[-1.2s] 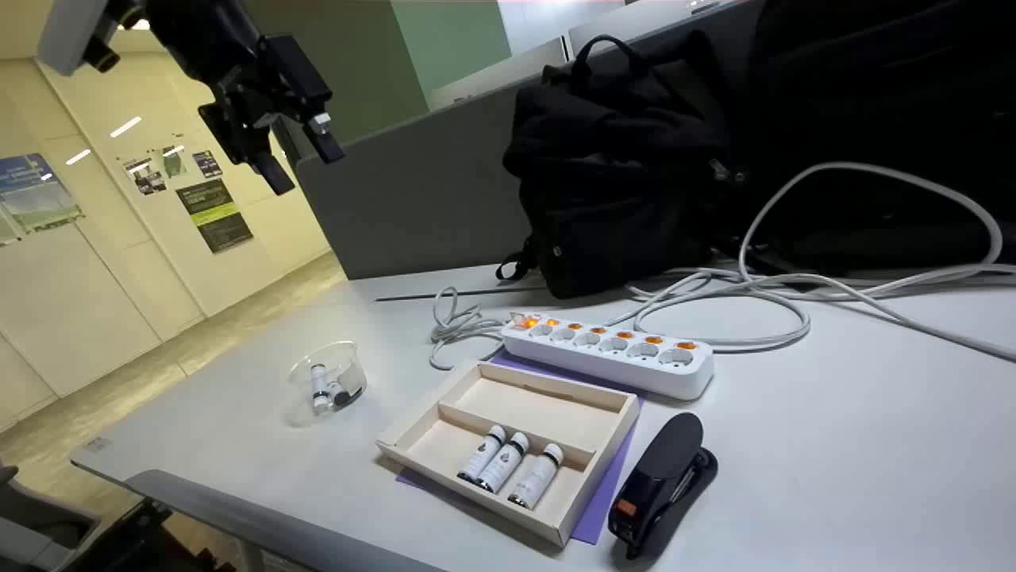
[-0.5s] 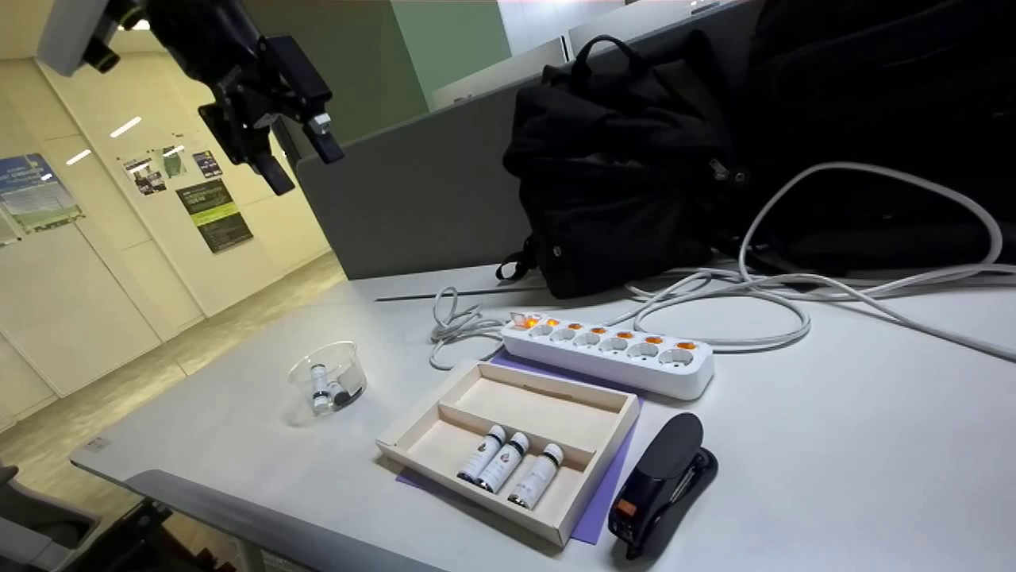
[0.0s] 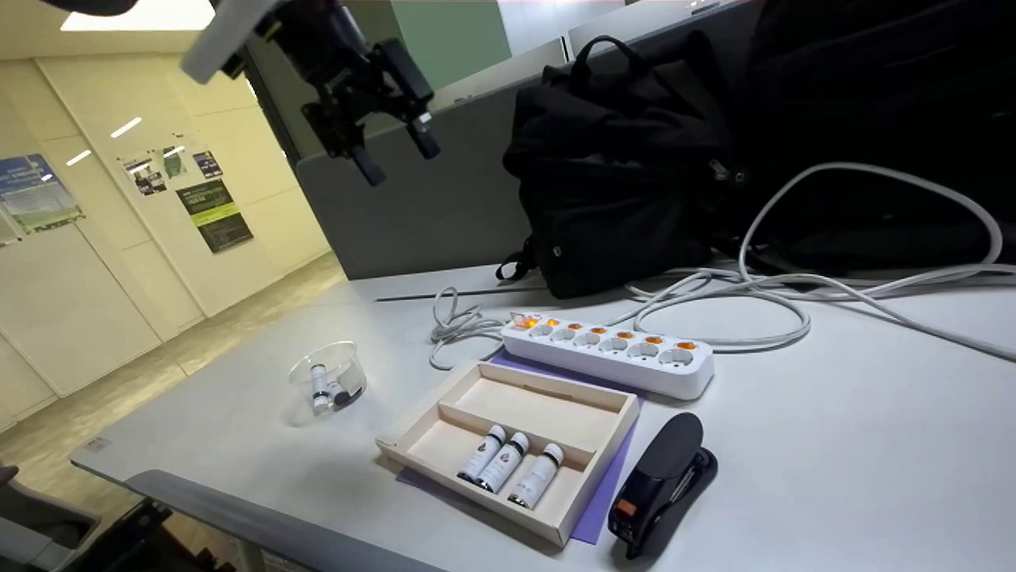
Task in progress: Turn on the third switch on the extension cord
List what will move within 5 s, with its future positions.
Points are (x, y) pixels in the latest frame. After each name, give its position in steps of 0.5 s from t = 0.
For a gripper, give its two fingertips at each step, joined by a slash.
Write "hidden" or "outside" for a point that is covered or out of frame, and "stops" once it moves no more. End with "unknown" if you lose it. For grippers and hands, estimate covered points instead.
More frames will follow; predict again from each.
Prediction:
gripper: (433, 153)/(382, 179) (535, 196)/(509, 205) (554, 245)/(554, 245) (555, 242)/(554, 243) (561, 231)/(560, 231) (566, 241)/(565, 241) (568, 258)/(567, 258) (564, 260)/(563, 260) (562, 270)/(561, 271) (576, 318)/(575, 318) (586, 322)/(585, 322)

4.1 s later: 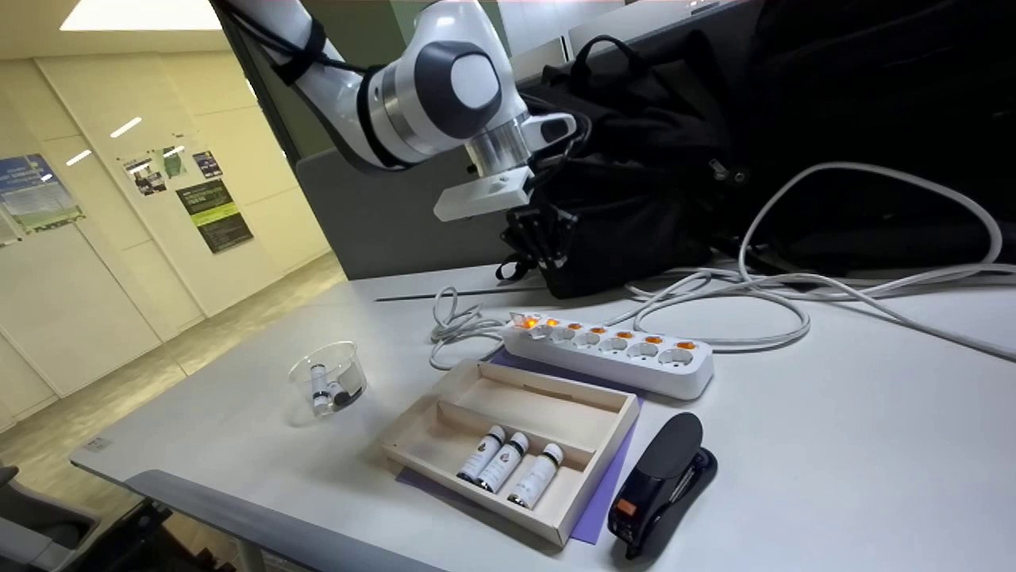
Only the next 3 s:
gripper: (563, 278)/(562, 278) (578, 320)/(578, 320) (586, 323)/(585, 323) (583, 324)/(582, 324) (585, 327)/(584, 327) (584, 323)/(583, 323) (546, 244)/(534, 245)

